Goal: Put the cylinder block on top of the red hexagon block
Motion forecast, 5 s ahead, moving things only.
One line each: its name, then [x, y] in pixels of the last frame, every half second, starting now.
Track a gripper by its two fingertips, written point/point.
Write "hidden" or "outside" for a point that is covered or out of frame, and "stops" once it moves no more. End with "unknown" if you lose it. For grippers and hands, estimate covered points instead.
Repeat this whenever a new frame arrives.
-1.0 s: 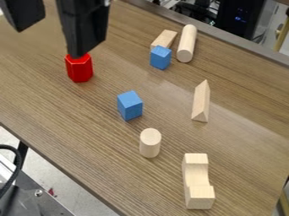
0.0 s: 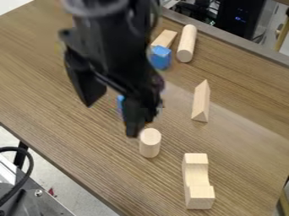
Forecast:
short wooden cylinder: [150, 143] [150, 143] [150, 143] [150, 143] [148, 141] [146, 132] [148, 111] [133, 65] [105, 38] [85, 37] [75, 40]
black robot gripper: [89, 106]/[131, 136] [114, 118]/[151, 144] [125, 124]/[158, 149] [128, 129]/[158, 154] [131, 132]/[157, 152] [139, 123]/[159, 137] [140, 100]/[161, 115] [125, 56]/[146, 68] [97, 31]/[116, 41] [77, 29]/[97, 39] [67, 32]/[87, 43]

